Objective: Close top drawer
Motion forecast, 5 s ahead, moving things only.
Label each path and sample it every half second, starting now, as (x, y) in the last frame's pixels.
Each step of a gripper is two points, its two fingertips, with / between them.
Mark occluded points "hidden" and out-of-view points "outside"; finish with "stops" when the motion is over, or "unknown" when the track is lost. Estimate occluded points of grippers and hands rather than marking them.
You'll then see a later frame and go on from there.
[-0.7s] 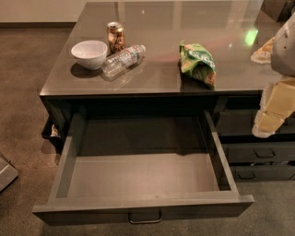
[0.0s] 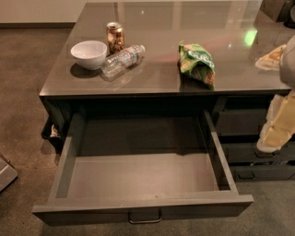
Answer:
dark gray drawer with metal handle: (142, 161) (142, 161) (142, 161) (142, 161) (142, 161) (142, 161) (142, 159) (142, 155) (142, 150) (142, 142) (142, 129)
robot gripper with tan fingers: (256, 64)/(261, 149) (257, 99)/(260, 176) (257, 134)/(259, 203) (256, 169)/(257, 219) (252, 195)/(252, 215) (248, 212)/(248, 215) (242, 209)/(242, 213) (232, 203)/(234, 208) (220, 192)/(223, 204) (208, 177)/(217, 207) (196, 158)/(213, 208)

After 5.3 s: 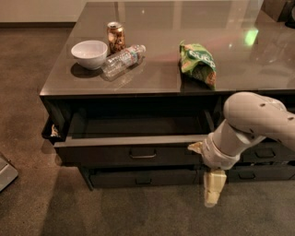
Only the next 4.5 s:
dark gray drawer with metal handle: (142, 120) (142, 119) (142, 119) (142, 118) (142, 118) (142, 118) (142, 118) (141, 114) (141, 112) (141, 108)
robot gripper with tan fingers: (188, 147)/(209, 205) (190, 152)/(204, 190) (193, 156)/(199, 176) (194, 159)/(196, 165) (194, 159)/(195, 164) (191, 157)/(192, 160) (183, 148)/(184, 152) (178, 145)/(179, 148) (171, 141)/(171, 143) (171, 131)/(167, 154)

